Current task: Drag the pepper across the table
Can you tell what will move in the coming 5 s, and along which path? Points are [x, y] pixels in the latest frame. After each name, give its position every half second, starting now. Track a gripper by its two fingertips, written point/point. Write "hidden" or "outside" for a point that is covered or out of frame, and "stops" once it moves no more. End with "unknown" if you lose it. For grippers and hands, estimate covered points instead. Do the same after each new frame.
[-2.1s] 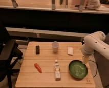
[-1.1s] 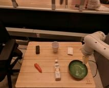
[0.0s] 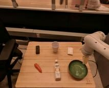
robot's right gripper: [84, 63]/[81, 51] [84, 63]/[81, 51] [84, 63]/[81, 51] [83, 63]/[79, 51] [78, 62]/[73, 50] [73, 62]/[67, 51] [70, 62]/[63, 51] [64, 62]/[57, 51] [62, 62]/[53, 52] [60, 61]/[51, 52] [58, 61]/[48, 52]

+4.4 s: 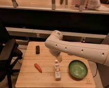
robot's right gripper: [60, 61]/[51, 52] [58, 61]/[49, 52] [56, 61]/[47, 52] [54, 61]/[45, 52] [52, 61]/[42, 53] [50, 62]/[40, 54] [49, 63]/[38, 56] [47, 64]/[36, 58] [45, 65]/[34, 60] [44, 67]/[33, 62] [44, 68]/[32, 65]

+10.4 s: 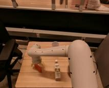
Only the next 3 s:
red pepper: [38, 68] [38, 68] [38, 68] [38, 68] [38, 68] [38, 68] [39, 70]
robot's right gripper: [44, 68]/[33, 67] [44, 67]/[33, 66] [44, 67]/[33, 66] [45, 67]/[34, 66] [44, 66]/[34, 65] [45, 66]/[34, 65] [43, 66]/[37, 65]

